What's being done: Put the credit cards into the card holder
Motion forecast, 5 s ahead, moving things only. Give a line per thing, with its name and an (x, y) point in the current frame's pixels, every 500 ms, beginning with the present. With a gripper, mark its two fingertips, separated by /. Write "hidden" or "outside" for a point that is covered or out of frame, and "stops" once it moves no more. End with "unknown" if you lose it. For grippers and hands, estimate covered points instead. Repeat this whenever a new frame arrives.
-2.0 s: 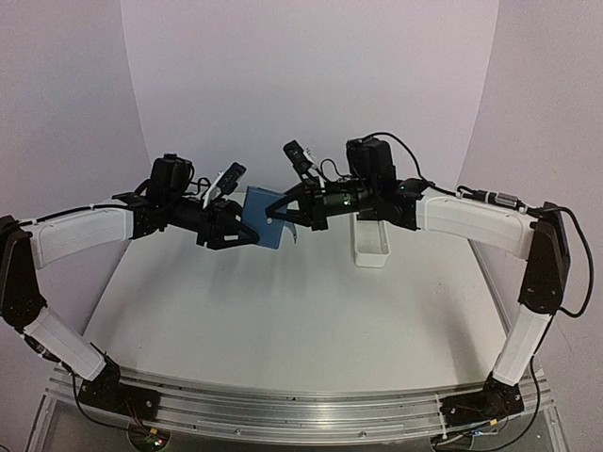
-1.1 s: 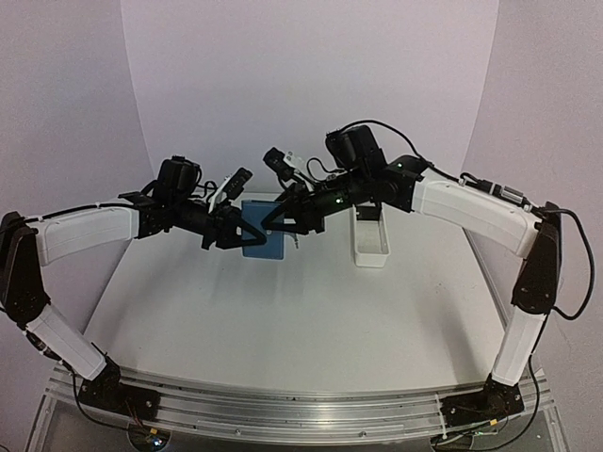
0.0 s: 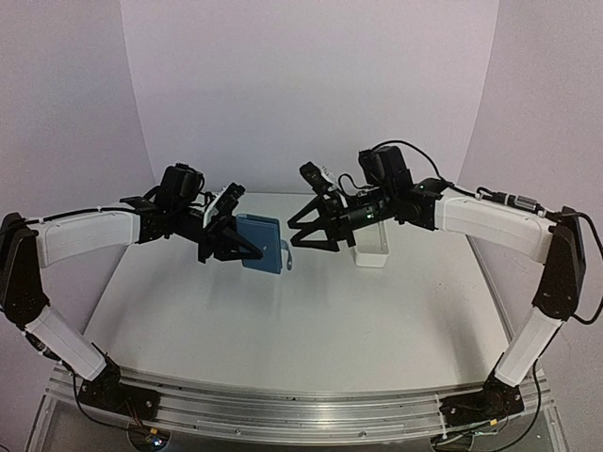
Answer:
robot's right gripper: (292, 243)/(290, 228) (280, 255)/(278, 242) (276, 251)/(272, 236) (279, 247)/(275, 227) (289, 250)/(286, 227) (278, 249)/(274, 230) (283, 261)/(278, 240) (289, 251)/(282, 229) (280, 251)/(275, 234) (269, 252)/(265, 238) (266, 245)/(264, 234)

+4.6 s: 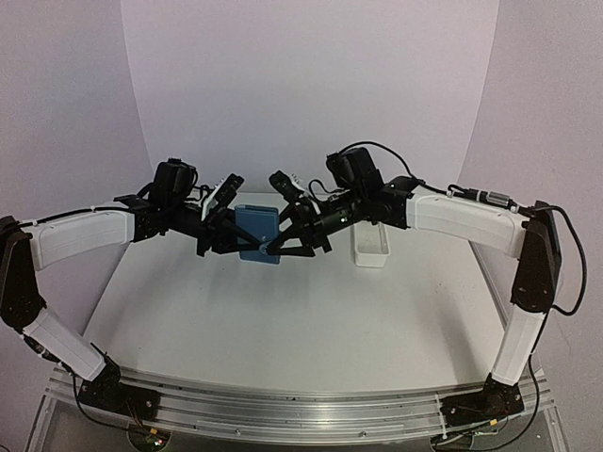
blue card holder: (258, 234) (261, 238) (263, 242) (269, 262) (283, 311) (283, 312) (285, 306) (281, 307) (280, 305) stops
robot's left gripper: (262, 241)/(261, 244) (263, 240)/(261, 242) (263, 238)/(262, 241) (268, 279)/(269, 281) (265, 291)/(268, 291) (275, 313)/(277, 312) (278, 306)/(281, 304) (287, 294)/(289, 292) (279, 300)/(282, 297) (277, 300)/(279, 297) (275, 304)/(277, 301)
robot's right gripper: (268, 251)/(265, 238) (264, 243)/(262, 231) (262, 239)/(262, 232) (278, 284)/(279, 283) (283, 312)/(284, 313) (284, 309)/(285, 311) (287, 303)/(288, 305) (282, 305)/(283, 308) (282, 304)/(283, 307) (281, 302)/(282, 305) (280, 299)/(280, 302)

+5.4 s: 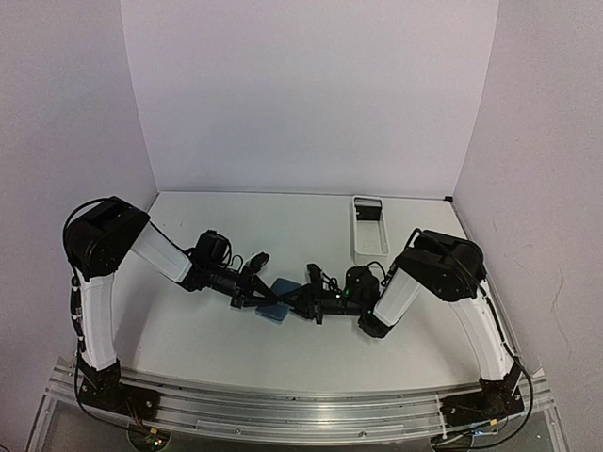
blue card holder: (279, 299) (279, 297) (280, 295) (281, 294) (284, 290) (286, 287) (284, 291) (286, 290) (278, 302) stops
robot's left gripper: (277, 302)/(278, 301) (278, 299)/(278, 299) (280, 306)/(280, 306) (281, 300)/(281, 300) (284, 296)/(286, 292) (289, 293)/(289, 293) (288, 299)/(288, 299) (286, 298)/(286, 298) (281, 301)/(281, 301) (281, 295)/(282, 295) (279, 295)/(279, 295)
robot's right gripper: (280, 298)/(281, 301) (281, 296)/(281, 298) (281, 289)/(283, 300) (285, 289)/(286, 292) (288, 285)/(289, 287) (289, 282)/(289, 284) (288, 282)/(290, 291) (291, 288)/(291, 289) (280, 297)/(284, 301) (287, 287)/(301, 297) (289, 286)/(305, 293)

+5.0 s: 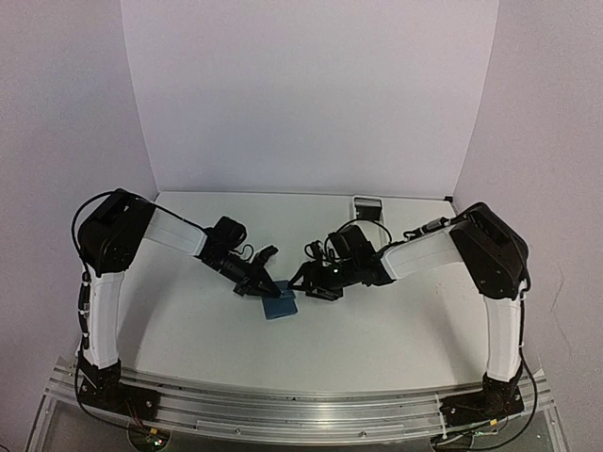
blue card holder: (278, 299) (278, 299) (278, 300) (278, 300) (276, 295) (275, 295) (274, 296) (274, 295) (273, 294) (274, 293) (283, 286)
robot's right gripper: (289, 286)/(305, 293) (279, 291)/(293, 293) (279, 293)/(291, 295) (284, 295)/(296, 297) (283, 297)/(295, 299) (285, 297)/(295, 299) (284, 296)/(295, 298) (278, 291)/(287, 293) (278, 291)/(285, 292) (280, 292)/(285, 292) (300, 291)/(311, 292)

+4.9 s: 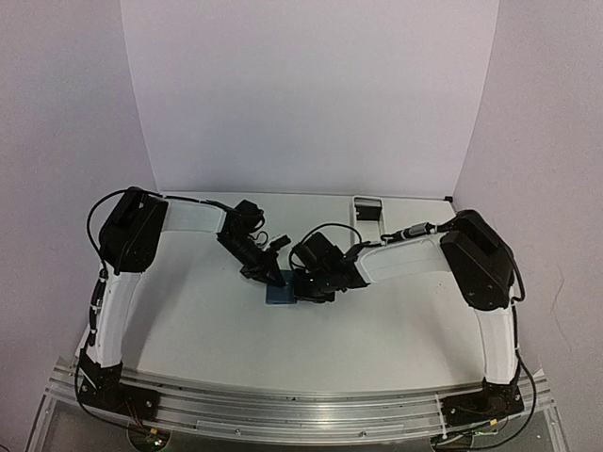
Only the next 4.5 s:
blue card holder: (282, 287) (285, 282) (282, 277) (274, 270) stops
robot's left gripper: (282, 286)/(282, 286) (285, 282)/(285, 282) (282, 276)/(288, 276) (271, 259)/(285, 262) (240, 278)/(252, 277) (252, 277)/(264, 275) (257, 280)/(269, 278) (257, 281)/(269, 280) (181, 202)/(207, 203) (129, 257)/(158, 257)
robot's right gripper: (293, 293)/(303, 294) (310, 273)/(323, 275) (312, 277)/(327, 278) (314, 261)/(330, 263) (334, 230)/(351, 234) (353, 223)/(370, 227) (356, 225)/(374, 228) (361, 224)/(378, 228) (444, 209)/(475, 219) (464, 254)/(497, 262)

